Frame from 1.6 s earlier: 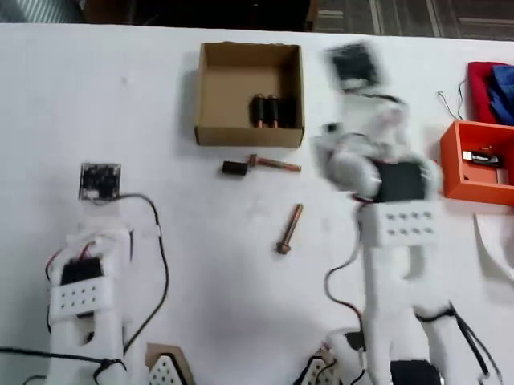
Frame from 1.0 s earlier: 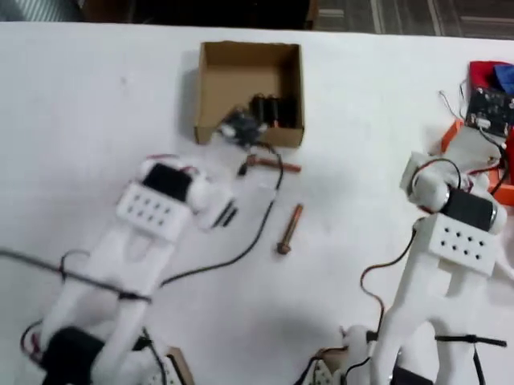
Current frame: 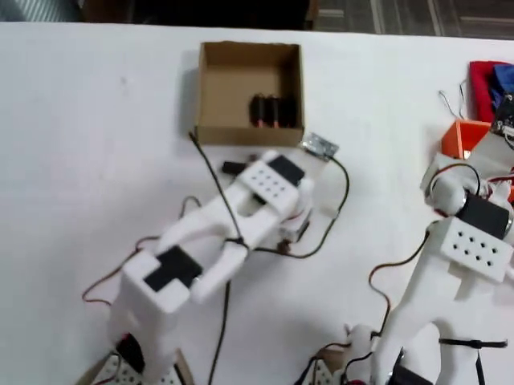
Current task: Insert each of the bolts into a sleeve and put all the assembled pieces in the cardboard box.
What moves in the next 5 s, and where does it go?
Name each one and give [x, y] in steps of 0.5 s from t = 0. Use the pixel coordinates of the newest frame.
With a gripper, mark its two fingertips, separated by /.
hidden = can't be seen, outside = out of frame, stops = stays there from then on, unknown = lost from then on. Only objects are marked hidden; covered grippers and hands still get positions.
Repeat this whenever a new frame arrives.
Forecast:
copper-coloured bolt: [290, 229] [290, 229] [290, 229] [290, 229] [229, 203] [167, 186] hidden [133, 184] stops
left gripper: [275, 231]/[292, 241] [276, 234]/[291, 243] [277, 238]/[289, 245] [279, 241]/[288, 247] [212, 206]/[216, 215] [130, 194]/[134, 205] [94, 207]/[97, 217] [107, 182]/[112, 198] [109, 187]/[127, 181] [114, 191]/[123, 173] [117, 191]/[121, 173]
right gripper: [443, 181]/[458, 188] [440, 182]/[454, 188] [436, 182]/[451, 188] [433, 182]/[447, 188] [432, 182]/[447, 188] [432, 182]/[447, 188] [431, 182]/[445, 188] [425, 182]/[440, 187] stops

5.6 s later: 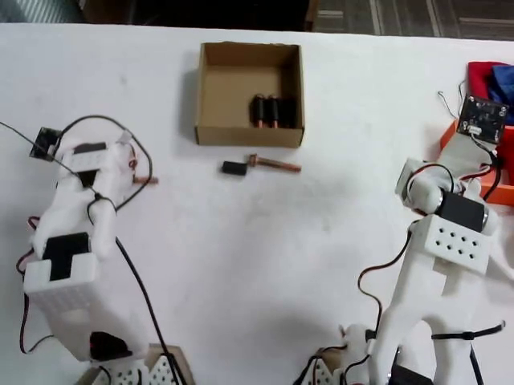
copper-coloured bolt: [133, 180] [142, 177] [159, 219] [159, 219] [159, 219] [159, 219] [162, 220] [163, 206] [160, 184] hidden hidden
black sleeve: hidden hidden hidden hidden hidden hidden hidden hidden hidden [349, 185] [331, 183]
left gripper: [119, 184]/[121, 174] [135, 170]/[145, 168] [157, 205]/[168, 209] [158, 206]/[171, 211] [158, 206]/[175, 213] [159, 207]/[176, 215] [161, 209]/[175, 215] [160, 198]/[171, 202] [149, 175]/[159, 179] [129, 166]/[139, 169] [106, 189]/[117, 191]
right gripper: [424, 182]/[438, 187] [424, 182]/[438, 187] [424, 182]/[438, 187] [424, 182]/[438, 187] [424, 182]/[438, 187] [424, 182]/[438, 187] [424, 182]/[438, 187] [423, 183]/[438, 188] [401, 184]/[416, 187] [348, 183]/[367, 182] [319, 181]/[339, 178]

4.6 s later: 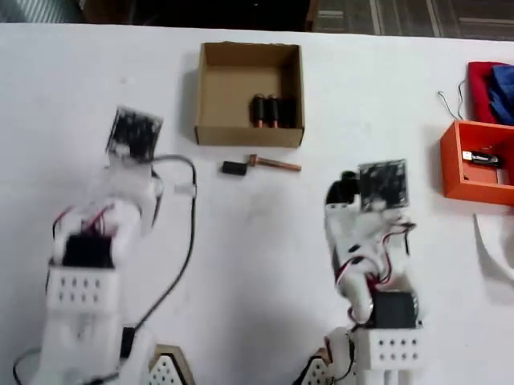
copper-coloured bolt: hidden hidden [111, 168] [193, 125] [234, 123] [276, 120] [293, 126] [294, 137] [300, 145] [300, 151] [301, 154]
black sleeve: [349, 185] [326, 183] [300, 184] [301, 180] [300, 169] [299, 159] stops
left gripper: [124, 164]/[135, 167] [101, 195]/[112, 197] [102, 160]/[116, 160] [173, 115]/[191, 114] [217, 109]/[236, 111] [261, 104]/[281, 108] [281, 111]/[300, 117] [284, 128]/[302, 133] [290, 140]/[307, 147] [283, 139]/[304, 156] [254, 129]/[281, 154]
right gripper: [337, 183]/[357, 181] [315, 180]/[334, 177] [289, 183]/[308, 176] [291, 178]/[309, 171] [290, 166]/[308, 159] [289, 154]/[307, 148] [288, 150]/[307, 144] [288, 151]/[306, 145] [289, 150]/[309, 145] stops

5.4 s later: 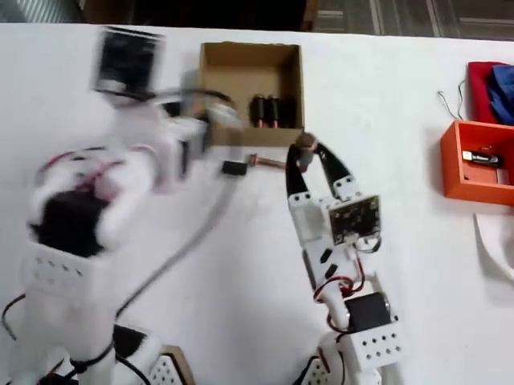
copper-coloured bolt: [304, 152] [295, 97] hidden hidden hidden hidden hidden hidden hidden hidden [233, 115]
black sleeve: [304, 155] [294, 95] hidden hidden hidden hidden hidden hidden hidden hidden [232, 114]
left gripper: [170, 104]/[204, 120] [68, 210]/[88, 207] [76, 228]/[95, 225] [80, 235]/[99, 233] [84, 240]/[103, 238] stops
right gripper: [293, 148]/[315, 144] [279, 91]/[304, 86] [263, 81]/[286, 80] [251, 95]/[270, 94] [240, 106]/[256, 106] [238, 109]/[254, 108] [234, 111]/[251, 111] [230, 115]/[247, 115] [227, 115]/[247, 116] [226, 111]/[247, 107] [267, 87]/[289, 90]

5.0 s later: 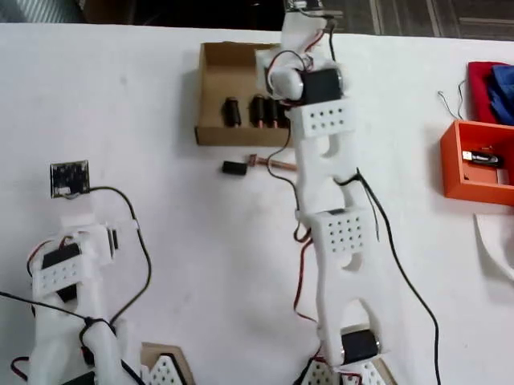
right gripper: [267, 87]/[289, 90] [255, 114]/[275, 107] [244, 162]/[252, 147] [235, 179]/[239, 161] [233, 175]/[237, 157] [235, 172]/[238, 155] [233, 176]/[237, 160] [235, 179]/[241, 165] [237, 183]/[245, 169] [241, 178]/[251, 166] [247, 205]/[257, 193]

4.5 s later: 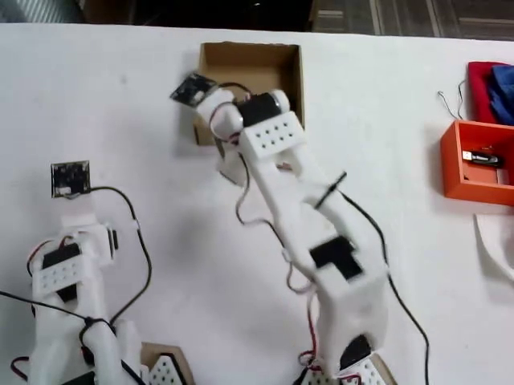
right gripper: [242, 177]/[252, 165] [247, 207]/[257, 195] [248, 219]/[258, 207] [246, 216]/[256, 204] [246, 215]/[257, 203] [248, 215]/[258, 203] [252, 214]/[263, 202] [247, 217]/[257, 205] [224, 222]/[235, 210] [227, 217]/[237, 206] [242, 199]/[253, 189]

